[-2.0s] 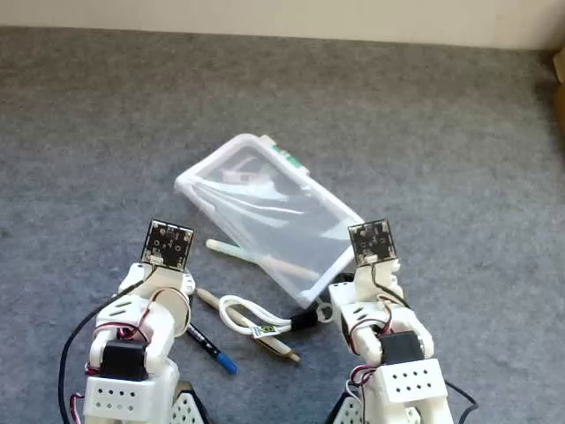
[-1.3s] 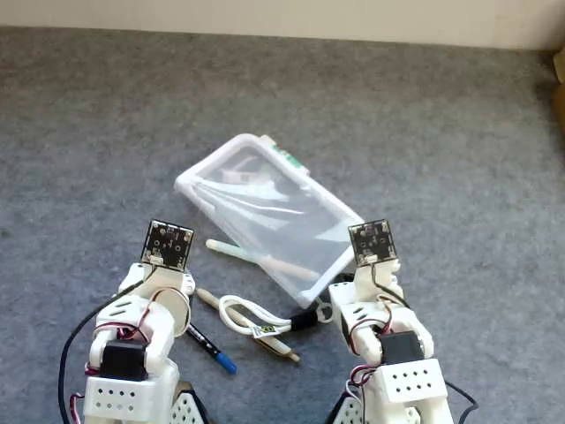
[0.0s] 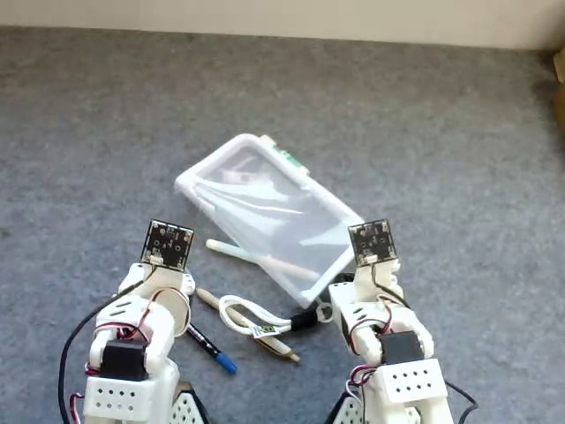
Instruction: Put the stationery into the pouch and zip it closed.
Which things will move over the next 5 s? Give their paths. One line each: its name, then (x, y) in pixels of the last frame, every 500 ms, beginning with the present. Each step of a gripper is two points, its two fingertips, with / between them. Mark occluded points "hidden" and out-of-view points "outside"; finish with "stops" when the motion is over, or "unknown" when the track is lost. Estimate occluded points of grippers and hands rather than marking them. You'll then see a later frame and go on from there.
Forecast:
translucent white zipper pouch: (272, 215) (272, 215) (271, 215) (271, 215) (271, 215) (271, 215) (271, 215) (276, 207) (283, 207) stops
coiled white cable zipper pull: (267, 318) (267, 318) (267, 318) (267, 318) (267, 318) (267, 318) (267, 318) (267, 312) (269, 313) (272, 320) (275, 329)
right gripper: (338, 276)/(347, 275) (338, 276)/(347, 275) (333, 279)/(342, 276) (328, 287)/(339, 284) (323, 294)/(336, 292) (318, 302)/(334, 299) (304, 314)/(335, 309) (296, 316)/(330, 313) (297, 316)/(328, 311) (308, 311)/(335, 301) (321, 303)/(347, 288)

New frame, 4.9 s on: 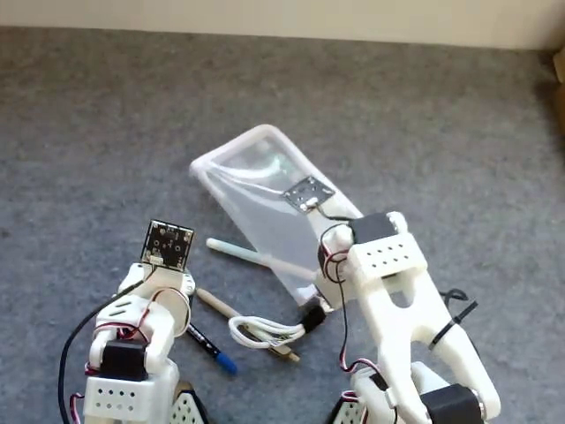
translucent white zipper pouch: (282, 210) (282, 210) (282, 210) (282, 210) (282, 210) (282, 210) (282, 210) (278, 208) (270, 207) (256, 200) (245, 203)
coiled white cable zipper pull: (275, 329) (275, 329) (275, 329) (278, 331) (282, 335) (285, 341) (288, 350) (282, 353) (273, 350) (249, 341) (248, 348)
right gripper: (321, 305)/(346, 287) (320, 297)/(351, 290) (315, 291)/(350, 292) (309, 301)/(340, 302) (305, 314)/(333, 313) (307, 318)/(323, 315) (308, 323)/(319, 320) (303, 318)/(313, 315) (291, 303)/(302, 298) (266, 288)/(278, 284) (251, 292)/(263, 285)

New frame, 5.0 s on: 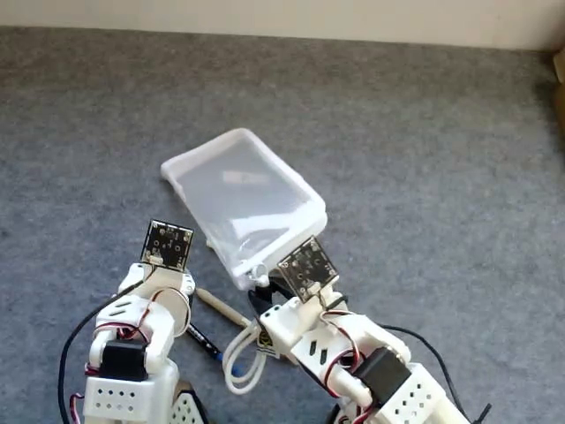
translucent white zipper pouch: (245, 203) (242, 207) (239, 202) (237, 198) (233, 194) (230, 191) (227, 189) (221, 186) (218, 189) stops
coiled white cable zipper pull: (248, 348) (259, 355) (252, 342) (245, 329) (238, 322) (232, 319) (227, 317) (230, 321) (246, 318) (262, 313) (272, 307)
left gripper: (168, 287)/(177, 288) (168, 287)/(177, 288) (160, 260)/(168, 259) (152, 233)/(159, 230) (150, 231)/(175, 233) (153, 235)/(198, 243) (156, 239)/(221, 252) (151, 238)/(205, 245) (156, 238)/(182, 241) (160, 238)/(169, 240) (161, 238)/(169, 240)
right gripper: (251, 292)/(263, 285) (256, 304)/(268, 298) (254, 291)/(267, 285) (252, 278)/(265, 273) (244, 271)/(258, 264) (238, 269)/(253, 260) (232, 266)/(247, 256) (233, 271)/(248, 260) (245, 266)/(259, 255) (259, 259)/(273, 249) (271, 253)/(286, 244)

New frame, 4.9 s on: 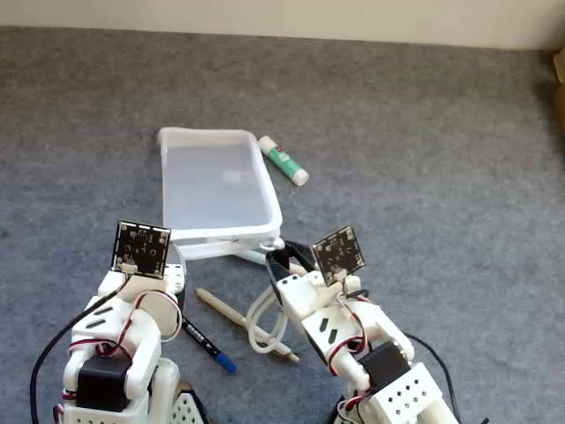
translucent white zipper pouch: (218, 192) (217, 193) (217, 193) (219, 187) (220, 185) (219, 186) (213, 191) (205, 196) (197, 197) (195, 189) (197, 183)
coiled white cable zipper pull: (269, 309) (284, 297) (290, 292) (283, 303) (279, 310) (279, 310) (281, 309) (282, 308) (280, 290) (278, 257) (280, 242)
left gripper: (161, 238)/(169, 240) (161, 238)/(169, 240) (161, 238)/(169, 240) (157, 237)/(175, 238) (157, 237)/(177, 237) (162, 238)/(174, 239) (157, 237)/(166, 239) (145, 235)/(154, 236) (132, 221)/(141, 222) (126, 193)/(136, 195) (128, 179)/(137, 181)
right gripper: (267, 254)/(282, 246) (286, 246)/(300, 236) (293, 241)/(307, 232) (285, 249)/(299, 239) (280, 254)/(294, 244) (279, 254)/(293, 244) (287, 250)/(310, 242) (303, 244)/(345, 240) (313, 243)/(367, 240) (314, 251)/(367, 246) (316, 257)/(366, 249)

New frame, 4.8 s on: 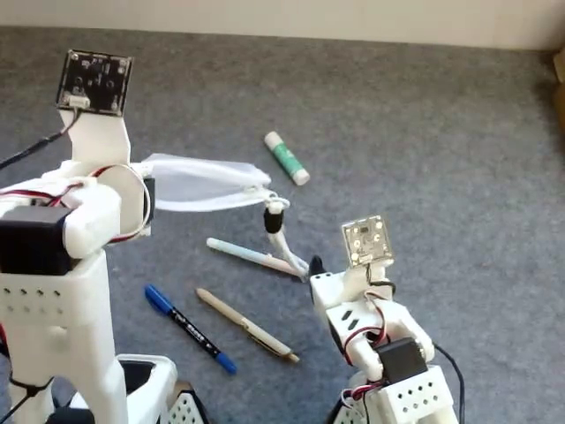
translucent white zipper pouch: (200, 183) (194, 183) (181, 184) (139, 183) (105, 182) (102, 179) (103, 178) (109, 182) (111, 185) (98, 181) (85, 177)
coiled white cable zipper pull: (284, 246) (274, 237) (260, 228) (228, 215) (201, 202) (191, 191) (189, 189) (197, 198) (192, 223) (186, 192) (170, 181)
left gripper: (131, 179)/(139, 181) (124, 179)/(133, 180) (112, 180)/(121, 181) (75, 188)/(84, 187) (46, 195)/(54, 192) (44, 196)/(52, 193) (43, 197)/(52, 194) (45, 196)/(54, 194) (46, 196)/(55, 193) (30, 196)/(38, 192) (15, 199)/(23, 193)
right gripper: (315, 258)/(367, 251) (317, 255)/(365, 247) (311, 254)/(354, 244) (271, 262)/(305, 243) (236, 266)/(265, 241) (227, 255)/(254, 231) (222, 250)/(249, 226) (224, 251)/(252, 227) (230, 248)/(260, 223) (222, 264)/(250, 240) (226, 269)/(249, 248)

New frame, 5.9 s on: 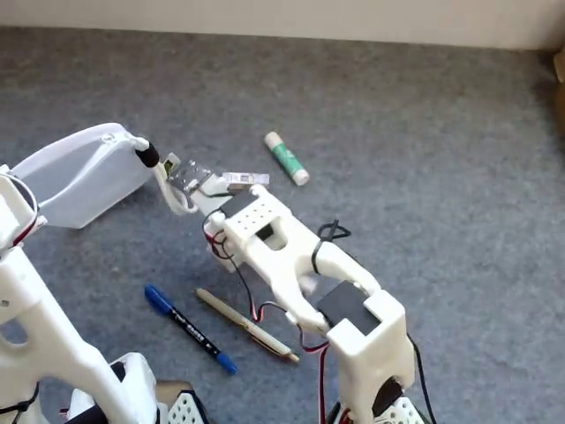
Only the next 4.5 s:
translucent white zipper pouch: (85, 176) (93, 175) (102, 175) stops
coiled white cable zipper pull: (168, 178) (176, 183) (185, 187) (185, 188) (185, 188) (185, 188) hidden hidden hidden hidden
pastel blue and pink pen: (262, 261) (265, 255) (268, 249) (254, 243) (229, 218) (183, 172) (126, 147) (99, 114) (93, 129) (99, 141)
left gripper: (17, 199)/(25, 193) (28, 194)/(36, 189) (39, 190)/(48, 185) stops
right gripper: (236, 254)/(245, 245) (242, 238)/(252, 231) (248, 223)/(259, 216) (239, 208)/(252, 204) (212, 184)/(225, 178) (160, 151)/(177, 142) (97, 131)/(118, 120) (67, 91)/(89, 80) (62, 110)/(82, 98) (68, 119)/(87, 110)

